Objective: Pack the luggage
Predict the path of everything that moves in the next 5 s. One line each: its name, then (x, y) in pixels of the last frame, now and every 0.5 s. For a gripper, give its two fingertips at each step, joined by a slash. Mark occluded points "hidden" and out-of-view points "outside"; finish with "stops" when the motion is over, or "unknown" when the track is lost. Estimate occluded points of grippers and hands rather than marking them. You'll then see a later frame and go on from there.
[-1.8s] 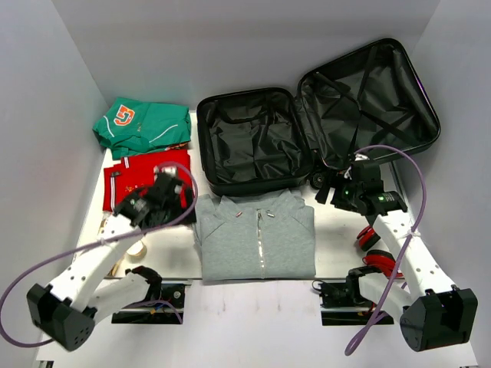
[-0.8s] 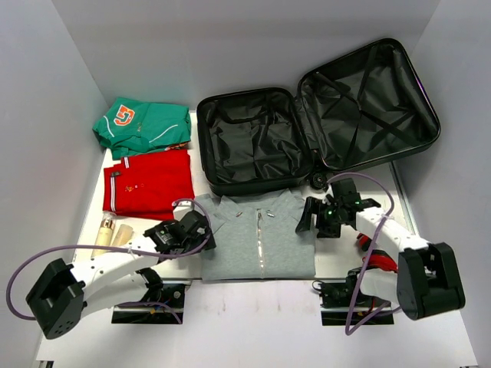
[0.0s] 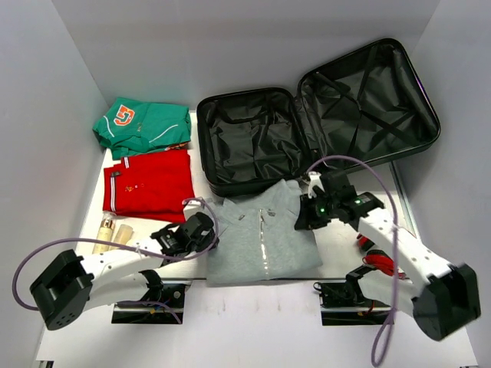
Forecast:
grey zip hoodie: (263, 235) (257, 218) (250, 197) (233, 133) (256, 140) (261, 148) (259, 149) stops
robot's left gripper: (212, 242)/(218, 241) (219, 244)/(225, 245) (223, 232)/(229, 235) (200, 147)/(207, 147) (216, 141)/(222, 141) (217, 149)/(225, 149) (209, 130)/(232, 131) (154, 160)/(179, 153) (164, 186)/(188, 183) (167, 189)/(190, 186) (167, 127)/(189, 128)
robot's right gripper: (296, 227)/(298, 226) (280, 204)/(282, 201) (266, 162)/(268, 159) (268, 105)/(271, 102) (285, 120)/(288, 118) (295, 144)/(298, 143) (286, 134)/(308, 126) (301, 141)/(301, 141) (286, 148)/(302, 144) (290, 136)/(313, 130) (291, 146)/(314, 140)

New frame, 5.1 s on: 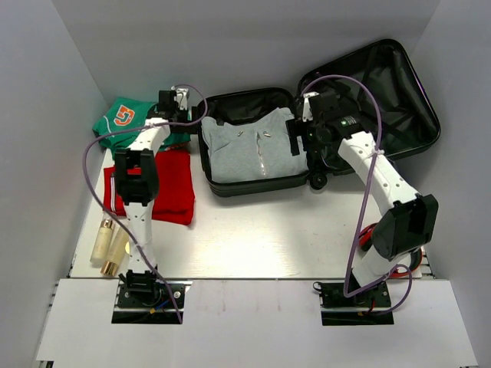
green jacket with orange G: (143, 127) (141, 127) (141, 128) (154, 121) (186, 120) (211, 129) (236, 138) (253, 142) (255, 140) (261, 140) (263, 142)
robot's left gripper: (174, 130)/(194, 131) (171, 130)/(188, 132) (176, 134)/(176, 134) (169, 113)/(170, 113) (203, 112)/(204, 112) (256, 113)/(257, 113) (279, 125)/(280, 125) (302, 138)/(303, 138) (286, 139)/(309, 138) (224, 104)/(251, 101) (220, 149)/(220, 149)
robot's right gripper: (293, 151)/(316, 145) (297, 163)/(320, 157) (298, 163)/(322, 157) (302, 166)/(326, 162) (304, 172)/(328, 168) (307, 177)/(332, 175) (315, 180)/(340, 180) (320, 186)/(346, 188) (319, 190)/(344, 191) (303, 168)/(326, 168) (294, 140)/(297, 140)

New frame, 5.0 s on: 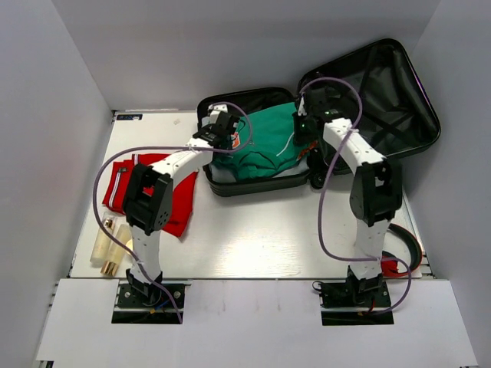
red folded sweater: (152, 191) (152, 191) (152, 191) (152, 191) (152, 191) (150, 190) (177, 168) (216, 137) (234, 131) (241, 137) (248, 140)
robot's left gripper: (219, 150)/(219, 150) (215, 156)/(215, 156) (195, 139)/(220, 138) (167, 194)/(192, 199) (173, 203)/(197, 209) (179, 203)/(179, 203) (179, 128)/(179, 128) (247, 119)/(247, 119) (278, 120)/(279, 121) (231, 130)/(259, 134) (186, 152)/(211, 148)
robot's right gripper: (295, 142)/(297, 142) (291, 149)/(291, 149) (281, 138)/(302, 135) (286, 149)/(307, 147) (287, 160)/(307, 159) (291, 160)/(312, 159) (296, 159)/(318, 157) (303, 157)/(327, 156) (306, 166)/(330, 166) (299, 160)/(322, 161) (278, 161)/(289, 163)

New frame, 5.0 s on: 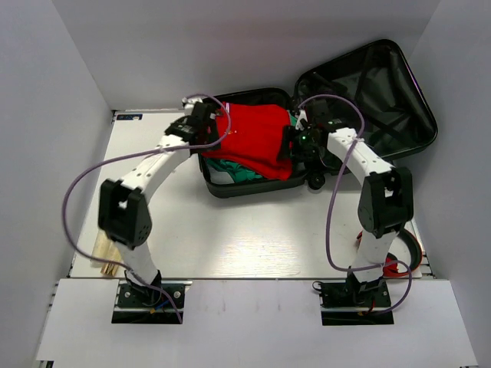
red folded sweater: (248, 140) (257, 138) (260, 140) (256, 141) stops
beige bottle with gold cap: (117, 251) (117, 251) (117, 251) (117, 251) hidden hidden hidden (125, 243) (151, 190) (176, 136) (194, 96)
cream pump bottle with clear cap: (104, 238) (104, 238) hidden hidden (104, 238) hidden hidden hidden hidden (89, 239) (89, 239)
small jar with gold lid: hidden (136, 248) (136, 248) (136, 248) (136, 248) (136, 248) (137, 248) (140, 248) (145, 246) (149, 244) (151, 243)
robot's left gripper: (184, 149)/(209, 145) (216, 159)/(216, 159) (211, 172)/(227, 170) (132, 200)/(161, 200) (125, 232)/(152, 231) (114, 235)/(140, 231) (109, 237)/(132, 233) (116, 236)/(130, 233) (118, 188)/(131, 184) (161, 141)/(173, 138) (192, 73)/(201, 64)
robot's right gripper: (277, 159)/(291, 161) (291, 149)/(291, 149) (292, 161)/(311, 159) (299, 147)/(321, 142) (286, 150)/(305, 147) (281, 139)/(300, 137) (279, 139)/(298, 138) (280, 139)/(298, 138) (281, 148)/(300, 148) (283, 152)/(301, 153) (289, 152)/(307, 153)

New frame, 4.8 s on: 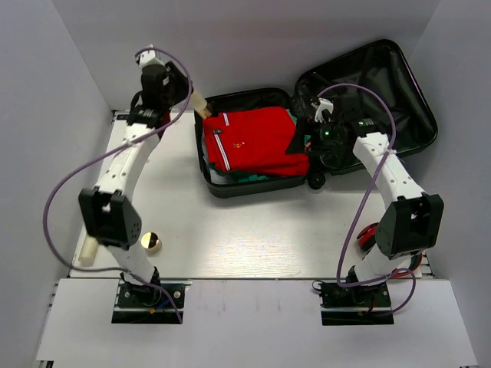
beige bottle with gold cap: (194, 96) hidden hidden (229, 100) (229, 100) (229, 100) (229, 100) (229, 100) (229, 100) hidden hidden
cream pump bottle with clear cap: (89, 239) (89, 239) (89, 239) (89, 239) (89, 239) hidden hidden (124, 159) (188, 112) (218, 117) (224, 118)
robot's left gripper: (177, 87)/(188, 80) (219, 107)/(228, 98) (161, 95)/(185, 85) (95, 200)/(122, 198) (87, 225)/(111, 220) (82, 231)/(105, 224) (95, 236)/(107, 232) (107, 166)/(115, 156) (180, 111)/(185, 100) (218, 118)/(230, 102) (178, 96)/(201, 87)
robot's right gripper: (286, 152)/(304, 153) (292, 152)/(311, 154) (291, 153)/(308, 155) (290, 156)/(307, 158) (289, 150)/(307, 153) (288, 148)/(306, 152) (289, 143)/(307, 146) (288, 148)/(305, 153) (289, 147)/(305, 152) (288, 149)/(304, 155) (290, 154)/(307, 158)

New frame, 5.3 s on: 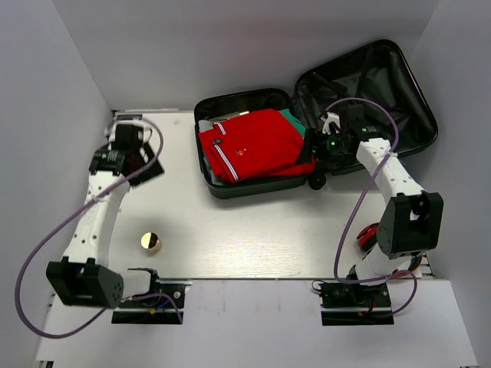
small jar with gold lid: (151, 243) (151, 243) (152, 242) (164, 210) (199, 105) (230, 110) stops
red and black headphones: (389, 250) (389, 250) (389, 250) (389, 250) (389, 250) (389, 250) (389, 250) (390, 248) (392, 236) (379, 187) (338, 119)
robot's left gripper: (128, 188)/(154, 175) (136, 255)/(159, 240) (142, 251)/(162, 239) (151, 227)/(167, 218) (199, 95)/(213, 90) (221, 113)/(240, 110) (203, 87)/(226, 85) (175, 153)/(199, 151) (174, 155)/(199, 152) (178, 165)/(201, 160) (190, 161)/(209, 153)
robot's right gripper: (296, 163)/(315, 166) (295, 167)/(314, 170) (295, 167)/(313, 170) (297, 165)/(316, 167) (311, 157)/(333, 160) (336, 163)/(361, 170) (361, 216)/(384, 230) (364, 227)/(386, 241) (366, 237)/(373, 242) (364, 173)/(375, 178) (284, 111)/(291, 112)

